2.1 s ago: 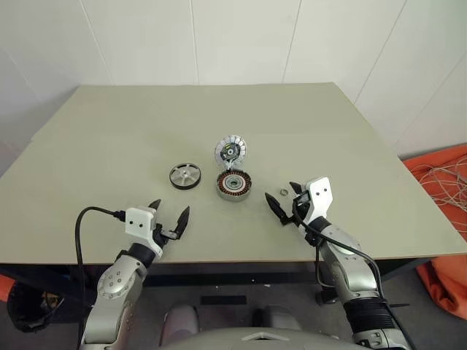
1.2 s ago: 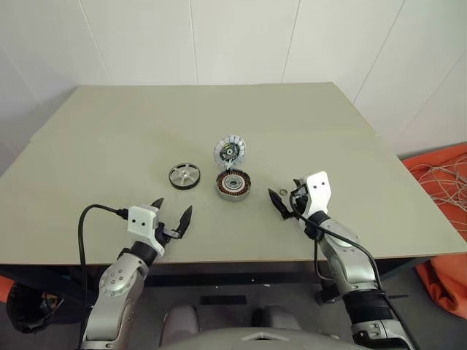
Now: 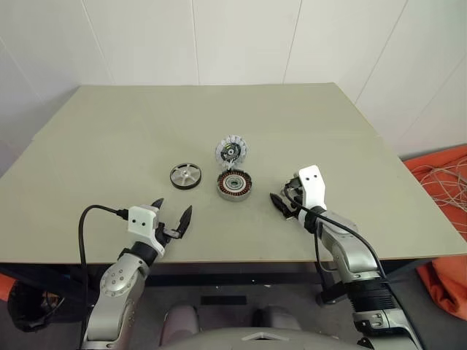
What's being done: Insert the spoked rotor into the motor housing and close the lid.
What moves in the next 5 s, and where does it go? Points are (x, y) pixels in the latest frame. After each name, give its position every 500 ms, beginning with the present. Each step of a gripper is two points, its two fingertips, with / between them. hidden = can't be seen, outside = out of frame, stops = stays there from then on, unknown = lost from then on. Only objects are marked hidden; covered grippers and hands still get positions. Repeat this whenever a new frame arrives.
small metal ring: (284, 192) (284, 192) (262, 187) (242, 183) (233, 182) stops
right gripper: (270, 193)/(294, 182) (280, 192)/(286, 189) (259, 188)/(264, 184) (240, 185)/(244, 181) (231, 183)/(235, 180) (229, 182)/(234, 179) (228, 183)/(236, 177) (220, 187)/(242, 170) (224, 179)/(238, 168) (229, 172)/(235, 167) (230, 171)/(233, 168)

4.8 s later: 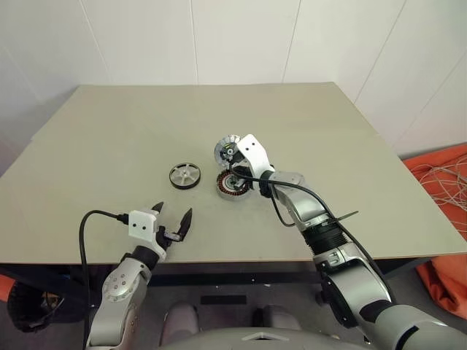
left gripper: (163, 202)/(192, 208) (163, 201)/(192, 208) (163, 201)/(192, 206) (163, 201)/(192, 207) (162, 201)/(191, 207) (165, 192)/(190, 191) (168, 185)/(187, 176) (173, 180)/(187, 172) (178, 174)/(187, 169) (182, 173)/(188, 168) (186, 175)/(190, 171)
right gripper: (231, 170)/(233, 167) (230, 173)/(233, 170) (231, 178)/(234, 176) (231, 183)/(234, 181) (225, 162)/(228, 160) (233, 168)/(235, 166) (239, 176)/(242, 174) (239, 178)/(242, 176) stops

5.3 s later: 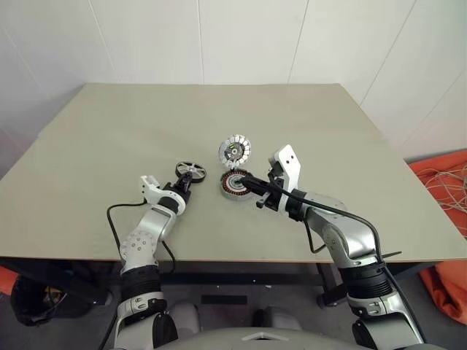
spoked rotor: (190, 172) (193, 177) (219, 177) (234, 176) (236, 176) (239, 177) (239, 179) (238, 180) stops
left gripper: (188, 176)/(190, 172) (189, 181)/(192, 177) (213, 180)/(216, 176) (227, 178)/(229, 174) (230, 179)/(232, 175) (234, 181)/(237, 177) (231, 180)/(234, 175) (222, 175)/(227, 170) (207, 172)/(217, 167) (192, 176)/(204, 173) (192, 182)/(195, 182)
right gripper: (239, 181)/(241, 179) (242, 186)/(244, 183) (243, 189)/(245, 187) (247, 192)/(249, 189) (247, 192)/(249, 190) (246, 192)/(249, 190) (246, 192)/(248, 190) (245, 192)/(247, 190) (244, 189)/(246, 187) (239, 185)/(241, 183) (232, 179)/(234, 177)

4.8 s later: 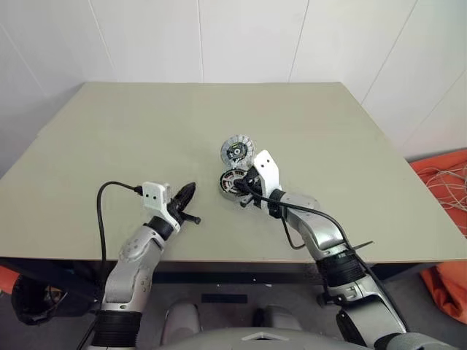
right gripper: (233, 183)/(236, 181) (230, 174)/(232, 171) (230, 176)/(233, 174) (231, 172)/(233, 170) (237, 184)/(239, 181) (240, 189)/(241, 184) (242, 190)/(241, 183) (244, 191)/(242, 182) (244, 190)/(241, 181) (248, 197)/(238, 175) (249, 198)/(238, 173)

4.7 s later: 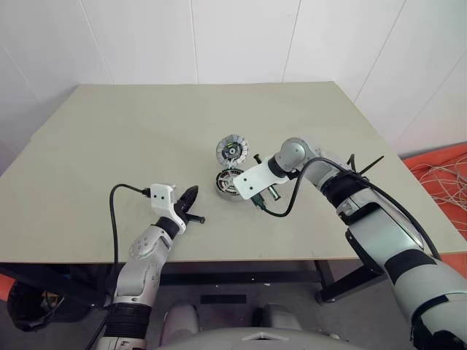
spoked rotor: (233, 182) (235, 179) (245, 175) (246, 173) (241, 176) (240, 177) (239, 177) (240, 175) (243, 176) (251, 180) (253, 188)
round motor housing: (233, 184) (235, 182) (245, 179) (246, 177) (241, 179) (240, 180) (240, 180) (240, 179) (243, 180) (251, 184) (253, 191)
round motor lid: (233, 151) (241, 150) (258, 149) (265, 151) (264, 155) (264, 156) (263, 156) (265, 157) (270, 160) (281, 166) (286, 181)
right gripper: (249, 198)/(238, 174) (249, 197)/(238, 173) (255, 193)/(247, 169) (264, 192)/(262, 167) (252, 195)/(252, 171) (242, 192)/(241, 178) (245, 189)/(244, 181) (246, 192)/(245, 177) (246, 193)/(246, 176) (252, 195)/(252, 179) (254, 205)/(253, 185)

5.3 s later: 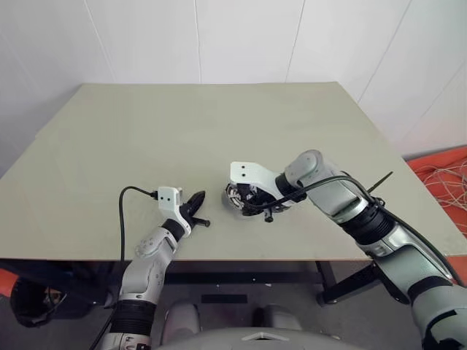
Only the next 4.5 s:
spoked rotor: (243, 195) (237, 196) (234, 198) (231, 199) (231, 199) (231, 199) (231, 199) (231, 199) hidden hidden
round motor housing: (242, 198) (237, 200) (234, 201) stops
round motor lid: (276, 192) (269, 192) (266, 189) (262, 187) (262, 187) (262, 187) (253, 189) (235, 193) (232, 196) (231, 199)
left gripper: (203, 190)/(205, 192) (202, 190)/(205, 192) (202, 190)/(204, 192) (201, 190)/(204, 192) (201, 191)/(204, 192) (202, 192)/(204, 192) (206, 198)/(208, 200) (208, 204)/(210, 206) stops
right gripper: (242, 213)/(243, 192) (235, 193)/(240, 174) (231, 168)/(240, 152) (227, 144)/(240, 130) (268, 164)/(274, 149) (271, 180)/(271, 177) (259, 195)/(260, 193) (235, 194)/(236, 191) (223, 197)/(224, 194) (217, 198)/(218, 195)

